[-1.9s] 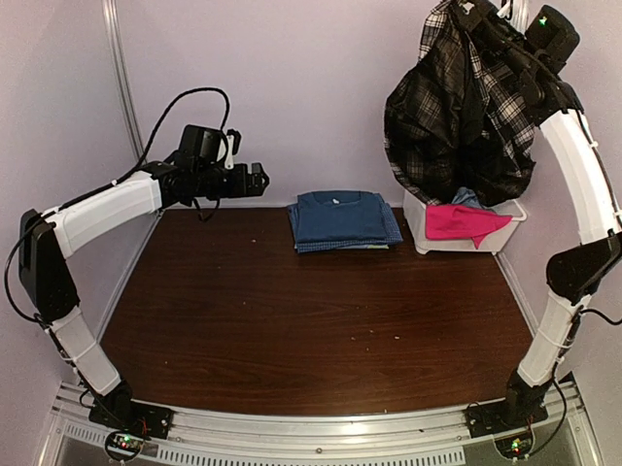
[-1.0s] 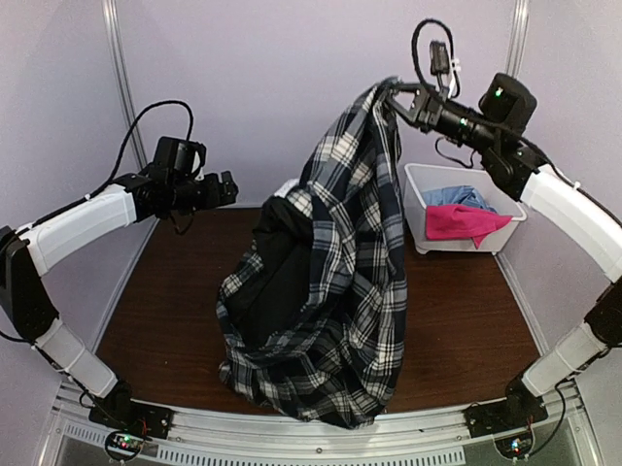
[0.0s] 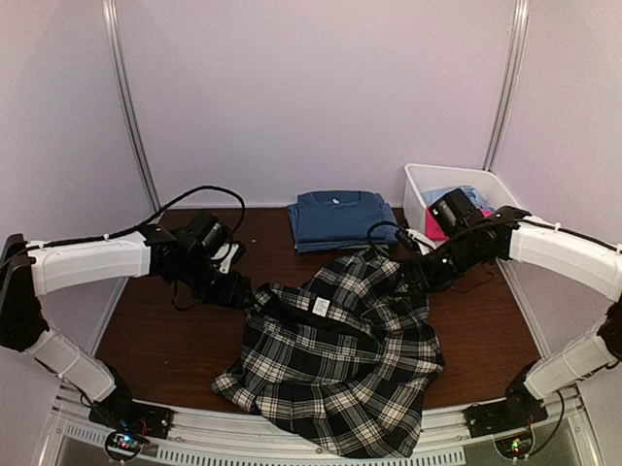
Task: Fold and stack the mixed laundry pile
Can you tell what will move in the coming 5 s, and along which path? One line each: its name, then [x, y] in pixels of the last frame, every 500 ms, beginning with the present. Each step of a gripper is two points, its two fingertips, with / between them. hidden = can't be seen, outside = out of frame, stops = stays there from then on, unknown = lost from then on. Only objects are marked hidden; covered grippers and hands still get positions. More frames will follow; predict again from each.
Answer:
dark plaid skirt: [337, 353] [337, 353] [337, 353] [337, 348] [333, 262] [295, 208] [268, 280] [332, 208] [345, 245] [348, 220] [339, 240]
robot's left gripper: [229, 300]/[253, 303] [243, 291]/[266, 297] [244, 302]/[262, 307] [253, 301]/[253, 301] [217, 185]/[218, 185] [177, 134]/[178, 134] [158, 133]/[159, 133] [219, 154]/[220, 153] [257, 197]/[258, 197] [231, 139]/[232, 138] [219, 132]/[220, 132]
robot's right gripper: [390, 295]/[408, 292] [374, 327]/[395, 321] [372, 354]/[391, 346] [397, 365]/[400, 364] [404, 208]/[405, 208] [402, 178]/[403, 178] [399, 194]/[400, 194] [406, 139]/[407, 139] [405, 167]/[405, 167] [419, 118]/[419, 118] [416, 136]/[417, 136]

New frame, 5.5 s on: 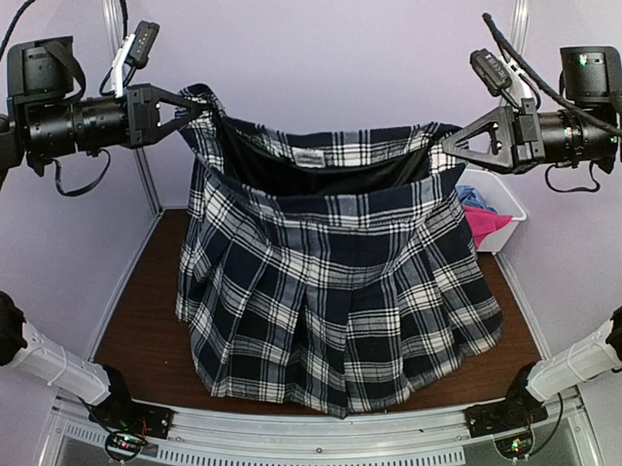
dark plaid skirt: [328, 264] [288, 349] [285, 355] [285, 355] [285, 355] [286, 355] [294, 348] [288, 283] [230, 236] [275, 305] [290, 329]
robot's left gripper: [204, 112]/[204, 111] [217, 193]/[249, 193] [215, 258]/[239, 256] [261, 241]/[281, 242] [265, 254]/[278, 259] [269, 255]/[280, 260] [266, 248]/[267, 248] [236, 150]/[237, 150] [195, 98]/[196, 98] [229, 181]/[250, 176] [233, 242]/[250, 243]
robot's right gripper: [436, 150]/[436, 151] [406, 219]/[427, 232] [360, 290]/[375, 286] [353, 313]/[368, 300] [356, 320]/[369, 308] [359, 323]/[371, 312] [374, 297]/[374, 297] [357, 277]/[358, 277] [316, 279]/[316, 278] [363, 292]/[383, 297] [347, 306]/[360, 307]

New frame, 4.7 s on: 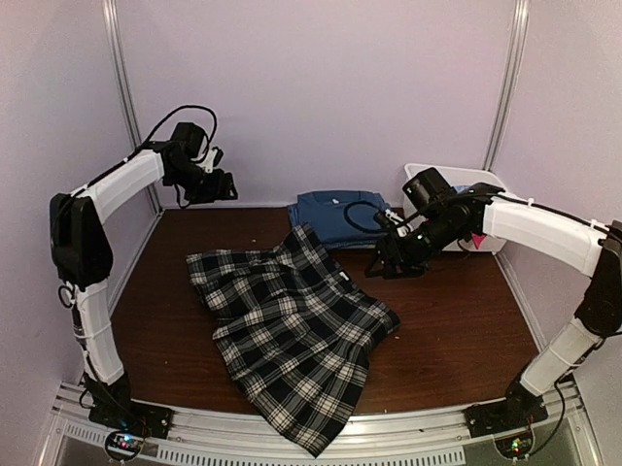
dark plaid skirt: [291, 328] [289, 329] [281, 338] [285, 338] [285, 338] [298, 339] [311, 340] [311, 340] [311, 340] [310, 333] [309, 318]
robot's left gripper: [216, 200]/[238, 197] [238, 274]/[253, 275] [229, 283]/[245, 285] [255, 236]/[271, 239] [268, 292]/[282, 295] [333, 290]/[347, 296] [285, 252]/[302, 256] [274, 327]/[289, 336] [259, 287]/[277, 297] [262, 342]/[275, 355] [273, 304]/[287, 311]
robot's right gripper: [365, 276]/[382, 278] [353, 326]/[365, 325] [351, 389]/[361, 385] [355, 300]/[367, 302] [361, 341]/[369, 341] [365, 377]/[376, 376] [370, 307]/[383, 311] [364, 307]/[374, 312] [355, 329]/[364, 332] [349, 343]/[357, 343] [353, 319]/[362, 322]

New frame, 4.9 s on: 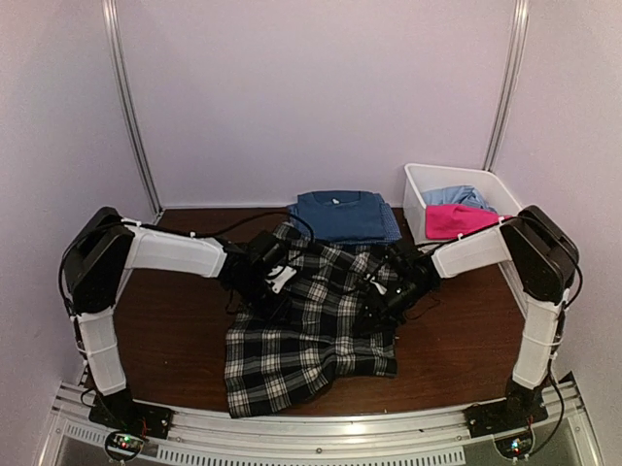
dark plaid skirt: [309, 318] [306, 315] [306, 315] [306, 315] [306, 313] [307, 308] [307, 306] [308, 305] [308, 303] [303, 309] [307, 334]
robot's left gripper: [275, 316]/[288, 324] [253, 304]/[272, 319] [270, 377]/[281, 410] [293, 361]/[300, 382] [300, 364]/[300, 365] [310, 344]/[311, 346] [307, 341]/[309, 344] [272, 338]/[283, 353] [249, 358]/[259, 370] [247, 337]/[247, 337] [235, 296]/[235, 297]
robot's right gripper: [354, 330]/[362, 334] [371, 289]/[382, 290] [336, 335]/[344, 336] [322, 347]/[328, 348] [360, 314]/[374, 302] [356, 367]/[376, 336] [348, 380]/[367, 347] [364, 343]/[365, 342] [367, 334]/[369, 333] [362, 352]/[363, 350] [383, 360]/[383, 359]

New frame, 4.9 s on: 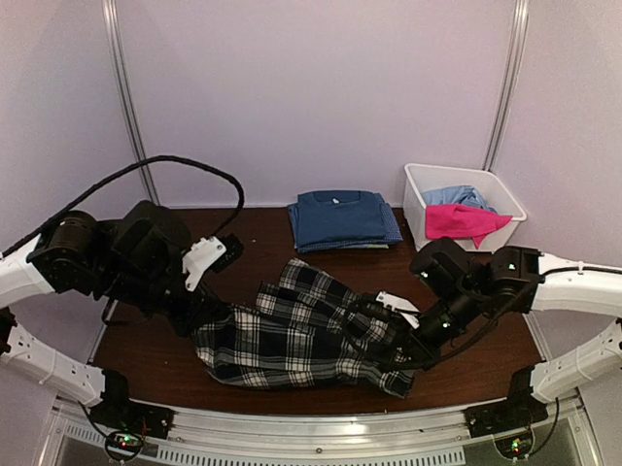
dark plaid skirt: [305, 336] [322, 320] [336, 307] [330, 310] [303, 320] [299, 325] [280, 303] [273, 296] stops
robot's left gripper: [227, 313]/[227, 313] [283, 226]/[283, 226] [304, 237]/[309, 240] [256, 222]/[275, 232] [237, 287]/[255, 295] [253, 319]/[267, 325] [240, 280]/[253, 283] [279, 294]/[300, 303] [272, 320]/[292, 326] [283, 325]/[283, 325] [295, 317]/[295, 317]
robot's right gripper: [381, 369]/[382, 368] [395, 321]/[395, 321] [395, 311]/[396, 312] [382, 331]/[383, 331] [334, 323]/[343, 329] [367, 333]/[377, 337] [325, 335]/[336, 340] [330, 317]/[344, 328] [312, 322]/[323, 333] [311, 329]/[314, 333] [310, 331]/[311, 332]

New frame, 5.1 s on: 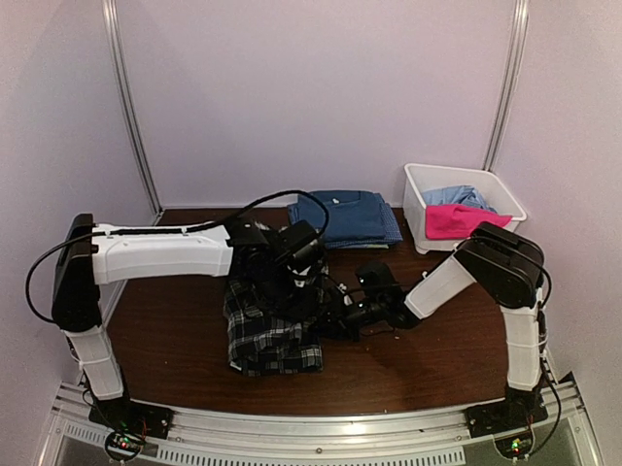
dark plaid skirt: [276, 299] [278, 301] [281, 304] [283, 306] [283, 307] [284, 307] [285, 308] [286, 309] [289, 311] [290, 316] [292, 318]
robot's left gripper: [303, 320]/[303, 320] [317, 336]/[318, 336] [319, 345]/[326, 344] [325, 346]/[326, 346] [325, 348]/[327, 348] [325, 347]/[327, 347] [316, 332]/[327, 334] [254, 369]/[262, 369] [267, 325]/[272, 324] [274, 294]/[278, 292] [279, 292]/[282, 291]
robot's right gripper: [309, 332]/[309, 333] [308, 333]/[309, 334] [316, 327]/[322, 337] [330, 323]/[337, 336] [322, 312]/[333, 327] [312, 315]/[326, 332] [318, 331]/[319, 332] [317, 332]/[318, 333] [321, 337]/[322, 338] [324, 344]/[325, 344] [333, 327]/[344, 334]

